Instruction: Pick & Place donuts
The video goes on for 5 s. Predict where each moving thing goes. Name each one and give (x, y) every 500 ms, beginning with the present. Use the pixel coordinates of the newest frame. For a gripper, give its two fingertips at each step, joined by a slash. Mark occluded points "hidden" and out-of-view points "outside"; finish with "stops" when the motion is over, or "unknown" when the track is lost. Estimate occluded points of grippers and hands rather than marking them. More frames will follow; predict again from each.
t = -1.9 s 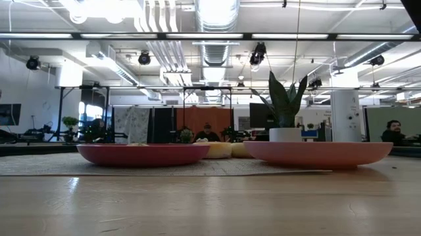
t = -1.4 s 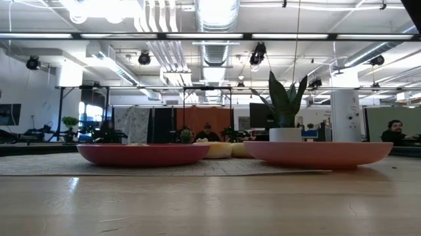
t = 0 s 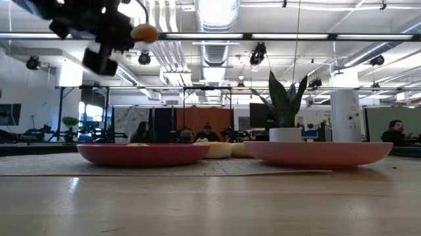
small donut with pink icing and sprinkles: (144, 33) (122, 104) (112, 130) (111, 146) (119, 145) (120, 149) stops
robot's left gripper: (142, 38)/(142, 38) (118, 106)/(118, 106) (109, 131)/(109, 131) (107, 151)/(107, 151) (113, 149)/(115, 147) (109, 145)/(118, 133) (113, 120)/(121, 115) (124, 139)/(132, 135) (131, 152)/(138, 149) (141, 148)/(141, 147) (144, 98)/(144, 98)
robot's right gripper: outside outside (206, 4)/(214, 10) (208, 7)/(217, 11) (209, 9)/(217, 13) (209, 10)/(217, 14) (211, 13)/(219, 17) (212, 16)/(220, 19) (213, 17)/(221, 20) (214, 19)/(222, 22) (207, 34)/(214, 39)

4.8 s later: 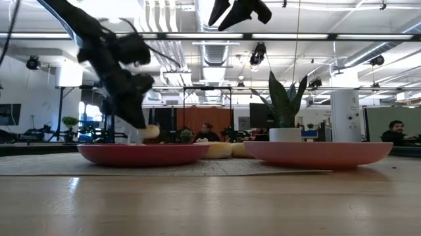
small donut with pale icing: (148, 132) (161, 93) (175, 54) (184, 30) (185, 34) (189, 39) (184, 72) (172, 121) (180, 136) (182, 138) (176, 143)
robot's left gripper: (142, 128)/(142, 128) (143, 55)/(143, 55) (163, 37)/(163, 37) (180, 29)/(180, 29) (179, 33)/(179, 33) (166, 50)/(169, 45) (130, 62)/(133, 56) (94, 84)/(98, 76) (88, 88)/(92, 80) stops
robot's right gripper: (210, 26)/(218, 30) (191, 37)/(197, 45) (179, 17)/(189, 36) (181, 21)/(191, 39) (185, 28)/(190, 37) (189, 35)/(190, 35) (190, 67)/(190, 67) (174, 117)/(174, 117) (183, 135)/(183, 134) (183, 132)/(184, 132) (180, 145)/(181, 145)

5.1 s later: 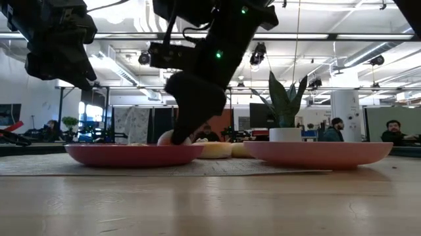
small donut with reddish-pink icing: hidden hidden hidden hidden hidden hidden hidden hidden (164, 89) (164, 68) (180, 54)
robot's left gripper: (89, 87)/(93, 80) (88, 88)/(92, 81) (91, 88)/(95, 81) (133, 96)/(137, 89) (164, 128)/(169, 122) (162, 148)/(167, 145) (158, 152)/(162, 149) (168, 147)/(168, 147) (163, 89)/(163, 89) (161, 67)/(161, 67) (178, 53)/(178, 53)
robot's right gripper: (176, 143)/(176, 143) (168, 142)/(173, 137) (171, 115)/(179, 112) (221, 92)/(228, 90) (247, 80)/(258, 80) (247, 84)/(258, 83) (248, 87)/(258, 85) (247, 86)/(258, 85) (207, 73)/(220, 83) (180, 45)/(191, 62) (181, 47)/(193, 64)

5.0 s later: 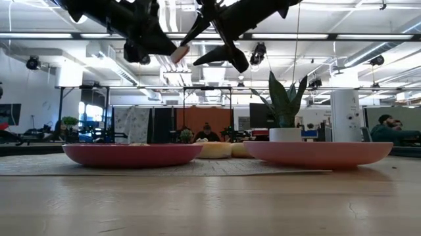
small donut with reddish-pink icing: (180, 54) (185, 58) (187, 62) (189, 72) (176, 96) (134, 110) (122, 125) (111, 141) (109, 142) hidden hidden
robot's left gripper: (178, 53)/(178, 53) (182, 62)/(182, 62) (184, 60)/(184, 60) (153, 89)/(157, 82) (112, 69)/(115, 56) (95, 68)/(97, 53) stops
robot's right gripper: (181, 47)/(193, 64) (182, 49)/(194, 65) (187, 58)/(195, 68) (193, 65)/(194, 65) (179, 102)/(179, 102) (129, 113)/(130, 113) (121, 136)/(121, 135) (118, 137)/(118, 137) (113, 142)/(120, 135) (120, 130)/(128, 120) (95, 139)/(101, 131)

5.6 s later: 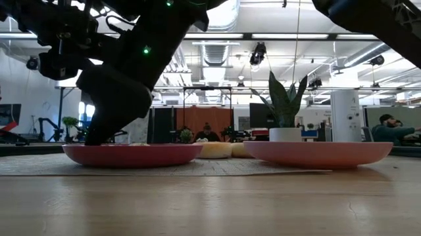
small donut with reddish-pink icing: hidden hidden hidden (121, 103) (128, 50) (134, 44) (140, 47) (144, 51) (144, 49) (141, 49) (136, 60)
robot's left gripper: (99, 70)/(102, 56) (100, 70)/(104, 57) (100, 71)/(103, 57) (97, 72)/(99, 60) (105, 47)/(104, 37) (118, 50)/(119, 41) (123, 55)/(127, 52) (130, 48)/(136, 47) (136, 48)/(143, 49) (140, 47)/(143, 48) (137, 55)/(138, 55)
robot's right gripper: (92, 145)/(97, 140) (97, 156)/(100, 152) (94, 127)/(94, 127) (114, 95)/(114, 95) (126, 44)/(126, 44) (136, 38)/(136, 38) (143, 43)/(143, 43) (147, 46)/(147, 46) (144, 43)/(144, 44) (143, 42)/(143, 43) (144, 40)/(146, 49)

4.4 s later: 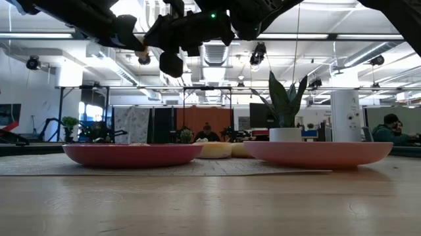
small donut with reddish-pink icing: (142, 48) (139, 53) (126, 86) (116, 118) (111, 139) (108, 144) hidden hidden hidden hidden hidden
large plain golden donut: (246, 150) (246, 150) (246, 150) (246, 150) (246, 150) (246, 150) (246, 150) (246, 150) (246, 147) (247, 132) (249, 118)
robot's left gripper: (139, 48)/(144, 49) (138, 53)/(139, 53) (129, 91)/(129, 91) (109, 117)/(109, 117) (104, 148)/(101, 149) (103, 125)/(89, 130) (96, 58)/(89, 51) (109, 18)/(108, 6) (111, 21)/(111, 9) (112, 24)/(113, 13) (114, 23)/(115, 12)
robot's right gripper: (143, 42)/(143, 42) (143, 45)/(145, 50) (172, 23)/(182, 39) (194, 24)/(205, 37) (192, 25)/(203, 38) (199, 35)/(211, 47) (244, 91)/(258, 96) (255, 132)/(267, 134) (254, 145)/(265, 146) (256, 153)/(268, 155) (250, 148)/(250, 148)

